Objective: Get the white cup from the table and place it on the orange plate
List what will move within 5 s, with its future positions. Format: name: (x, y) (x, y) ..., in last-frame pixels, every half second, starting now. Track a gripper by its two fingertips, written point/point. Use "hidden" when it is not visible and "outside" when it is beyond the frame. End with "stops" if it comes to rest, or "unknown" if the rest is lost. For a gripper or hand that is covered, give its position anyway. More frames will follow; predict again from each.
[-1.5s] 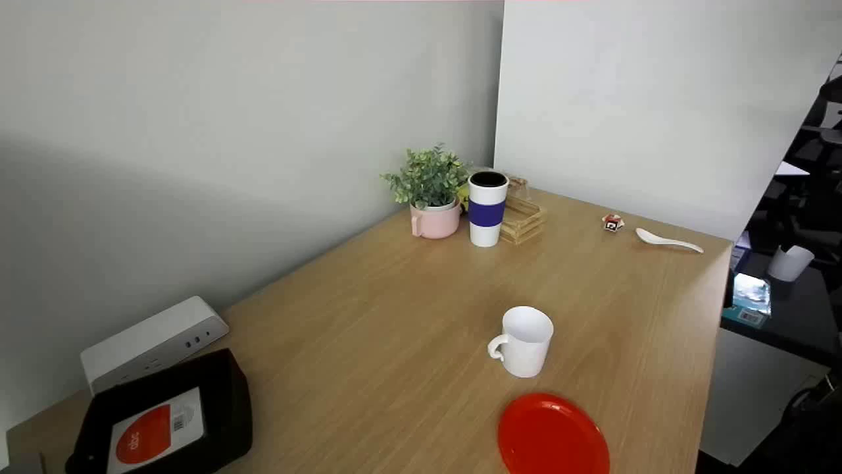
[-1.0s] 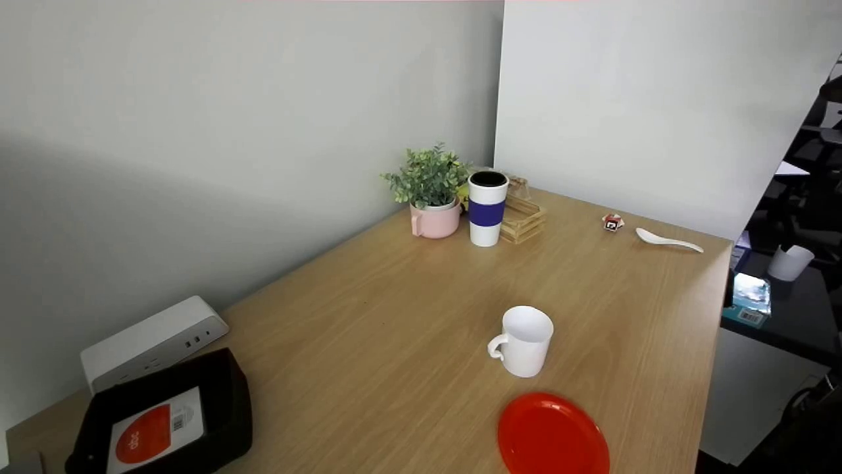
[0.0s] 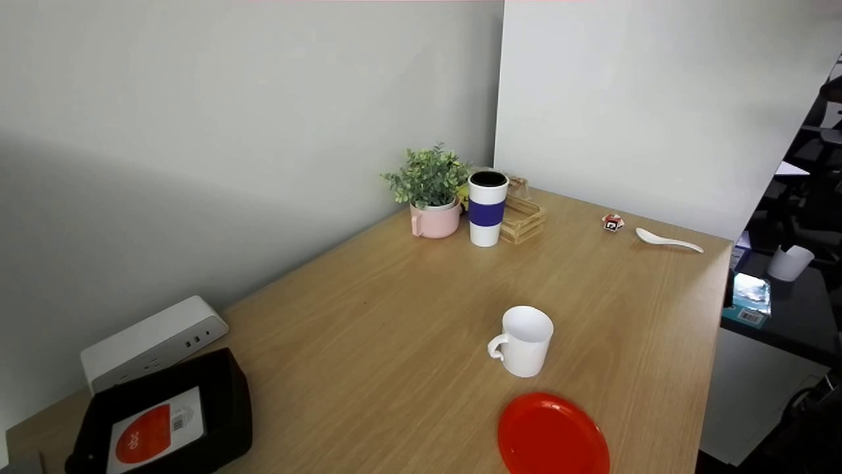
gripper: outside (841, 11)/outside (794, 35)/outside (774, 42)/(834, 62) (763, 47)/(829, 65) (696, 81)/(776, 88) (617, 118)/(689, 120) (594, 154)/(659, 153) (594, 155)/(660, 155) (582, 195)/(646, 196) (577, 240)/(637, 237)

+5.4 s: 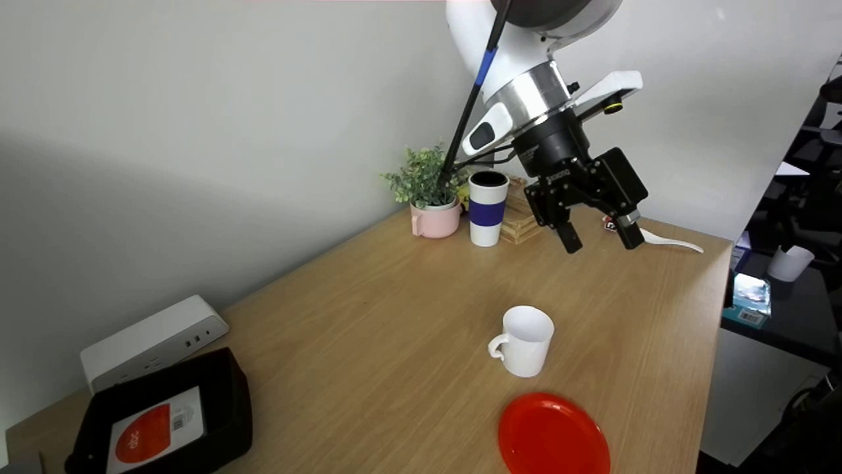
white cup: (524, 341) (524, 341) (524, 341) (524, 341) (524, 341) (524, 341) (524, 341) (524, 341) (524, 341) (517, 334) (506, 331)
gripper: (576, 251)/(632, 246) (550, 242)/(601, 245) (512, 259)/(560, 271) (503, 275)/(552, 286) (493, 271)/(540, 285) (490, 287)/(536, 301) (483, 303)/(524, 317) (477, 304)/(517, 318) (484, 309)/(520, 321) (493, 316)/(510, 322) (490, 318)/(491, 318)

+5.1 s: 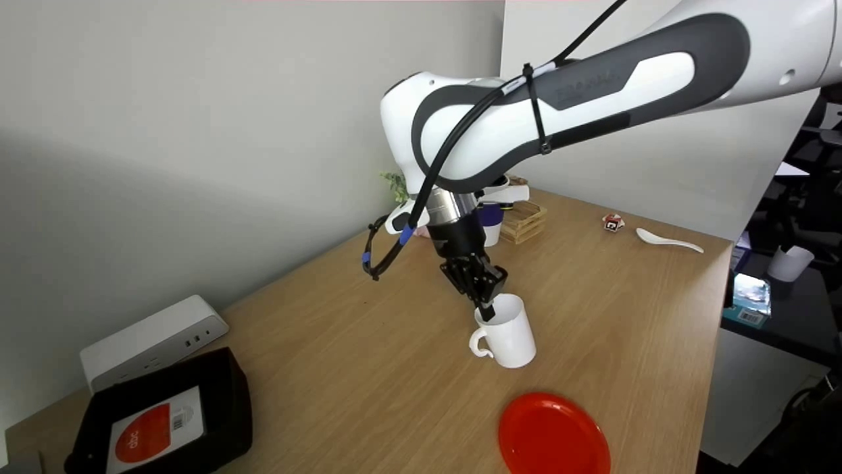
white cup: (504, 330) (492, 332) (483, 339) (475, 347) (481, 353) (525, 355) (562, 361) (577, 370) (591, 373) (585, 377) (564, 381)
gripper: (487, 318)/(488, 318) (475, 314)/(476, 314) (461, 329)/(462, 329) (439, 344)/(440, 344) (467, 326)/(468, 327) (520, 320)/(521, 321) (538, 332)/(539, 333) (546, 344)/(547, 345) (559, 349)/(561, 350) (550, 355)/(552, 356) (530, 362)/(532, 362)

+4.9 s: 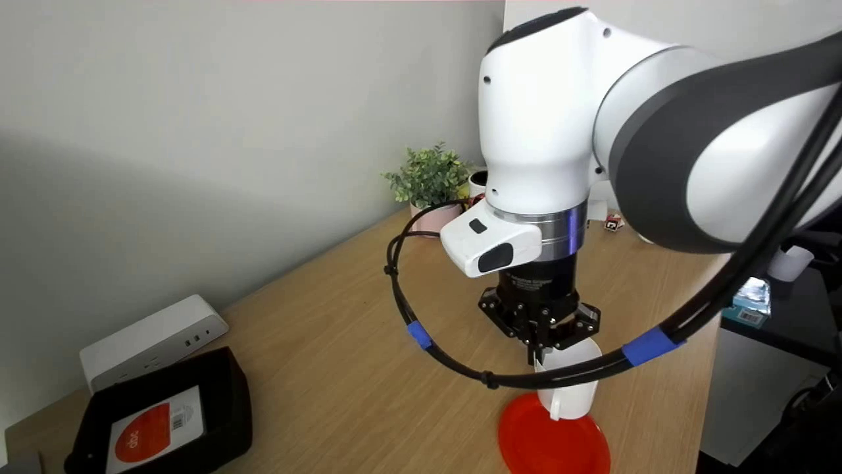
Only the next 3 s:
white cup: (567, 378) (556, 389) (558, 408) (559, 410) stops
gripper: (534, 359)/(536, 359) (522, 371)/(524, 372) (524, 392)/(525, 392) (524, 394)/(525, 394) (511, 392)/(540, 396) (495, 387)/(562, 396) (496, 386)/(576, 408)

